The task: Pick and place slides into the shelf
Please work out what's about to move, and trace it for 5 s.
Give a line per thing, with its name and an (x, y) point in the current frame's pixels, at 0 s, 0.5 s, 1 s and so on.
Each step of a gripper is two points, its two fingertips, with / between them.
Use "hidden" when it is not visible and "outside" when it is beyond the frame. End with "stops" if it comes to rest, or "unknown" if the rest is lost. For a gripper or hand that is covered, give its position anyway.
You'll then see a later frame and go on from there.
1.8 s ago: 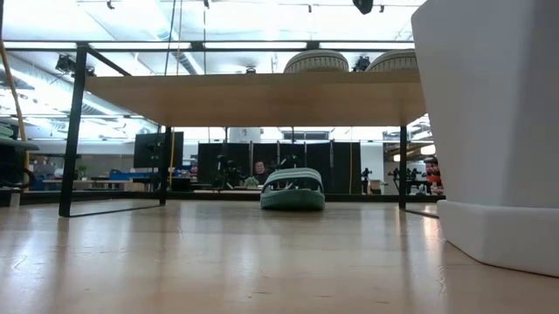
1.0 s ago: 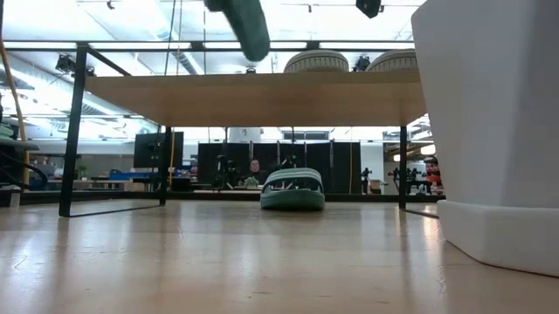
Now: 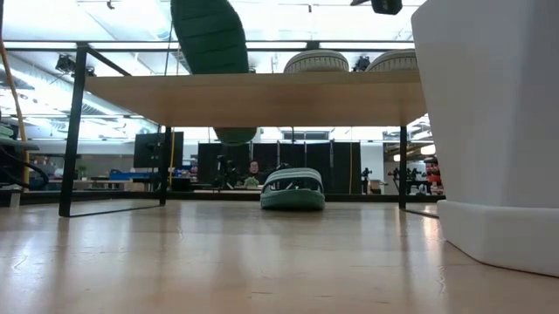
green slide sandal: (218, 59) (232, 59) (245, 58) (231, 63) (233, 65) (236, 64) (234, 65) (231, 64) (227, 55) (224, 47) (221, 42)
left gripper: outside outside outside (213, 8)/(218, 9) (212, 4)/(217, 6) (217, 8)/(221, 8) (216, 21)/(219, 17) (211, 24)/(215, 20) outside outside outside

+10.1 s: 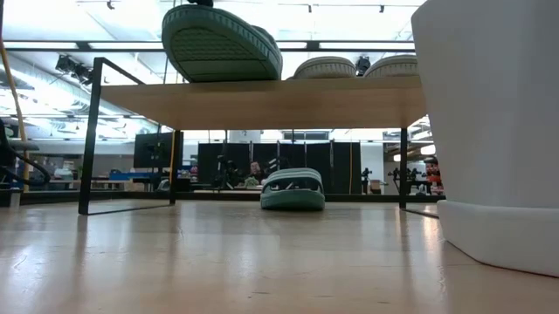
left gripper: (197, 9)/(210, 11) (196, 11)/(209, 11) outside outside outside outside (184, 31)/(203, 26) stops
right gripper: outside outside outside outside outside outside (295, 102)/(309, 105) (294, 125)/(309, 128) (293, 140)/(308, 141) (293, 147)/(309, 148) (294, 152)/(310, 154)

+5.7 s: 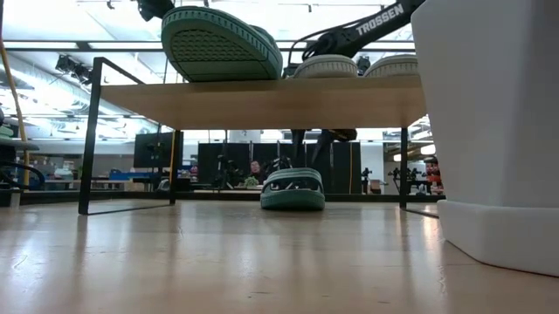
right gripper: (295, 160)/(312, 163) (298, 163)/(314, 165) (299, 167)/(315, 168) (299, 173)/(315, 174) (299, 180)/(315, 180) (300, 186)/(315, 186) (292, 177)/(300, 177) (279, 174)/(285, 174) (269, 172)/(276, 173) (272, 171)/(283, 172) (276, 162)/(290, 164)

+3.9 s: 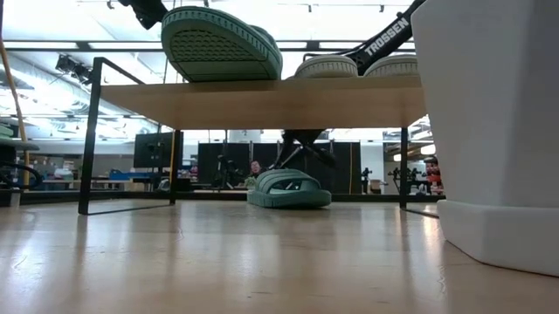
left gripper: (183, 37)/(201, 33) (184, 39)/(204, 35) (186, 40)/(207, 37) (186, 48)/(209, 45) (191, 64)/(215, 62) (212, 100)/(234, 100) (223, 147)/(245, 148) (223, 162)/(253, 161) (225, 179)/(259, 176) (226, 181)/(259, 179) (245, 195)/(257, 183)
right gripper: (269, 173)/(275, 173) (271, 171)/(282, 172) (273, 170)/(288, 171) (286, 127)/(299, 132) (297, 74)/(309, 81) (306, 36)/(315, 49) (316, 13)/(324, 28) (317, 9)/(324, 26) (322, 15)/(324, 17) stops

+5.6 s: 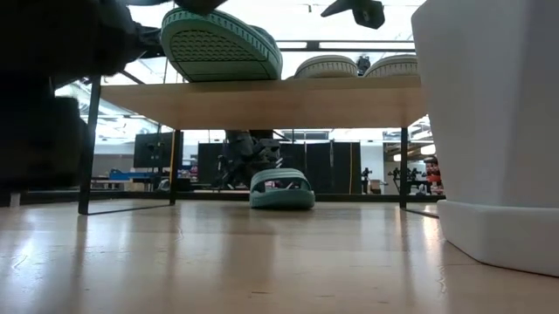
green slide sandal: (281, 190) (265, 183) (256, 160) (239, 150) hidden hidden (230, 33) hidden hidden hidden hidden
left gripper: (255, 194)/(262, 186) (249, 172)/(253, 162) (245, 140)/(247, 133) (238, 115)/(241, 108) (221, 64)/(225, 57) (216, 40)/(220, 33) (209, 12)/(214, 6) outside outside outside outside

